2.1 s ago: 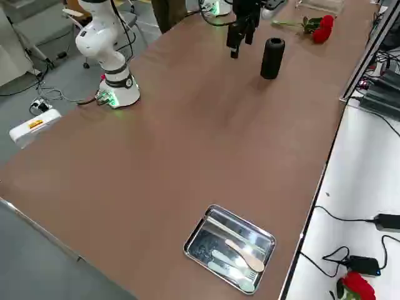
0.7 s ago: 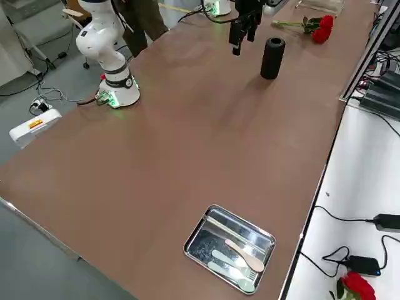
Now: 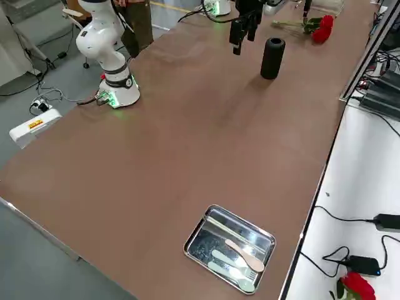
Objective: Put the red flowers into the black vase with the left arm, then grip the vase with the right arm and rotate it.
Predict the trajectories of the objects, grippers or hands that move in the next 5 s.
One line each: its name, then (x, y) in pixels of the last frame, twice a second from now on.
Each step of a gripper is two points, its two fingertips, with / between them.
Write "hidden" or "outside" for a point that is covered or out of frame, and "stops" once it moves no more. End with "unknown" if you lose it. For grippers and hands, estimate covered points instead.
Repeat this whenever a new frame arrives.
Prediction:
red rose bouquet: (311, 27) (311, 27) (311, 26) (312, 25) (314, 21) (320, 11) hidden hidden hidden hidden (304, 0)
robot's left gripper: (304, 15)/(306, 9) (300, 22)/(302, 16) (297, 28)/(299, 22) (297, 30)/(297, 27) (298, 28)/(298, 28) (306, 17)/(306, 16) outside outside outside outside outside

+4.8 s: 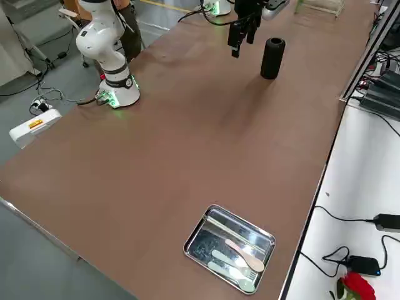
red rose bouquet: (307, 0) (301, 0) (297, 0) (294, 0) (293, 0) (292, 2) (290, 10) (289, 18) (288, 22) stops
robot's left gripper: outside outside outside (295, 2)/(294, 2) (293, 9)/(292, 9) (291, 16)/(290, 15) (286, 27)/(285, 26) (285, 31)/(283, 27) (284, 33)/(281, 27) (281, 33)/(277, 25) (266, 27)/(263, 19)

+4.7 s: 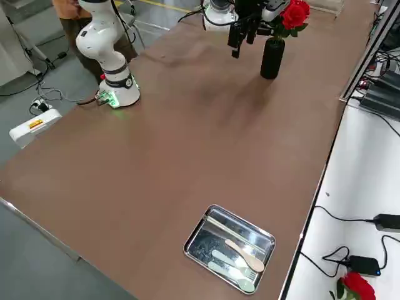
red rose bouquet: (288, 22) (288, 22) (288, 22) (288, 22) (288, 22) (288, 22) (288, 22) (286, 22) (285, 21) (278, 22) (269, 25)
robot's left gripper: (277, 31)/(274, 24) (261, 21)/(258, 13) outside outside outside outside outside outside outside outside outside
robot's right gripper: (236, 56)/(249, 43) (236, 54)/(249, 41) (242, 50)/(254, 35) (258, 49)/(265, 33) (269, 47)/(278, 32) (268, 55)/(276, 41) (266, 57)/(273, 43) (266, 57)/(272, 45) (269, 55)/(270, 51) (268, 55)/(269, 52) (276, 55)/(273, 53)

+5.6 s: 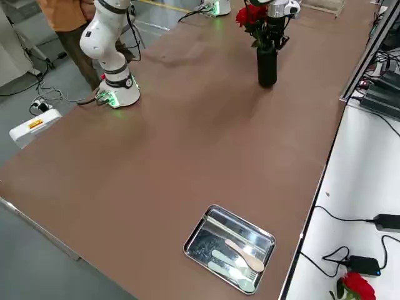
red rose bouquet: (259, 28) (259, 29) (259, 29) (262, 29) (265, 29) (267, 28) (272, 28) (276, 29) (278, 29) stops
robot's right gripper: (276, 54)/(271, 53) (279, 54)/(270, 51) (281, 56)/(271, 53) (285, 58)/(274, 53) (287, 57)/(276, 51) (288, 56)/(277, 49) (293, 58)/(278, 48) (290, 62)/(277, 49) (271, 46)/(266, 30) (235, 36)/(246, 22) (232, 51)/(246, 38)

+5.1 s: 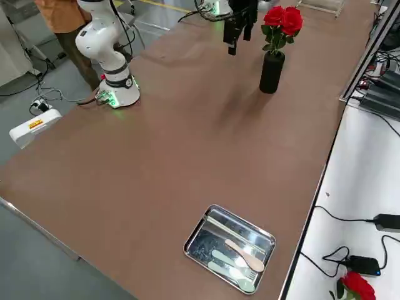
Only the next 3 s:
robot's right gripper: (233, 54)/(246, 41) (234, 66)/(247, 52) stops

